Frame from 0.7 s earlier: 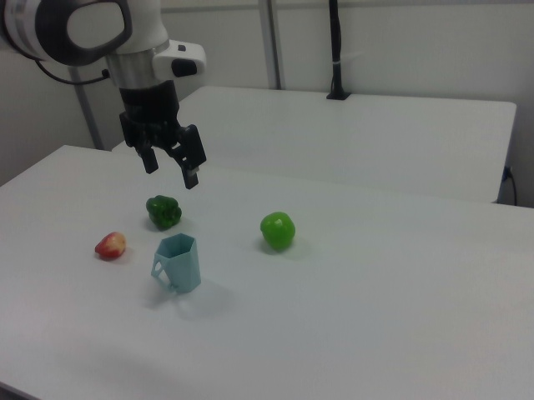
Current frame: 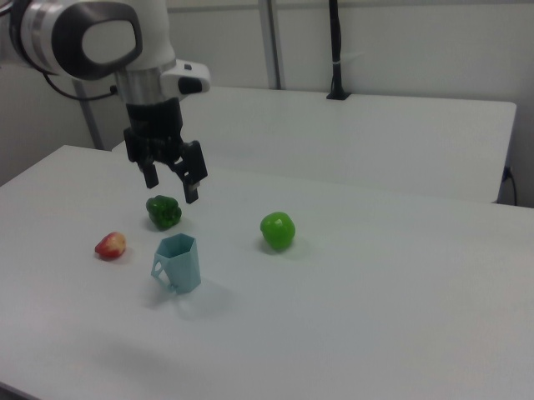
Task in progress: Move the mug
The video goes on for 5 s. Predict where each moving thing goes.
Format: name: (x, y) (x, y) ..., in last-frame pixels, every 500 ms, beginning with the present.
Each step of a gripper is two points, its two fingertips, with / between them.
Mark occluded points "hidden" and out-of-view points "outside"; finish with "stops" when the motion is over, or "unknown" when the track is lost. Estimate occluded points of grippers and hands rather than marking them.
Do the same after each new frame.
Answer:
light blue mug: (178, 263) (178, 263) (178, 263) (178, 263) (178, 263) (178, 262) (178, 262) (176, 252) (173, 240) (170, 227) (146, 226)
gripper: (191, 201)/(155, 188) (180, 236)/(144, 224) (172, 258)/(140, 247) (170, 277)/(142, 266) (171, 280)/(146, 270) (169, 285)/(146, 275) (170, 285)/(153, 278) (165, 284)/(158, 281) (166, 279)/(159, 275) (161, 255)/(154, 252) (124, 247)/(116, 245)

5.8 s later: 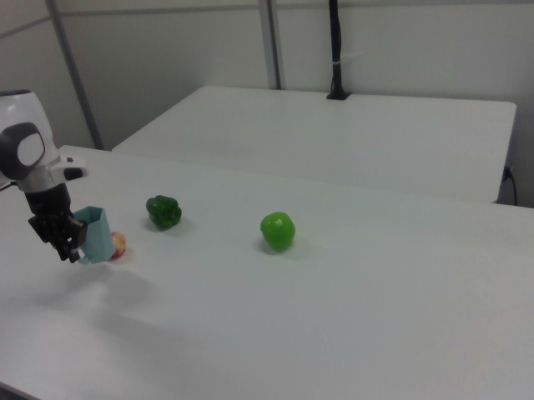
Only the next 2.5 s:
light blue mug: (91, 235) (92, 243) (93, 250) (94, 255) stops
gripper: (76, 260)/(68, 259) (78, 272)/(70, 270) (80, 278)/(71, 276) (88, 274)/(63, 270) (109, 233)/(78, 228) (182, 196)/(151, 187)

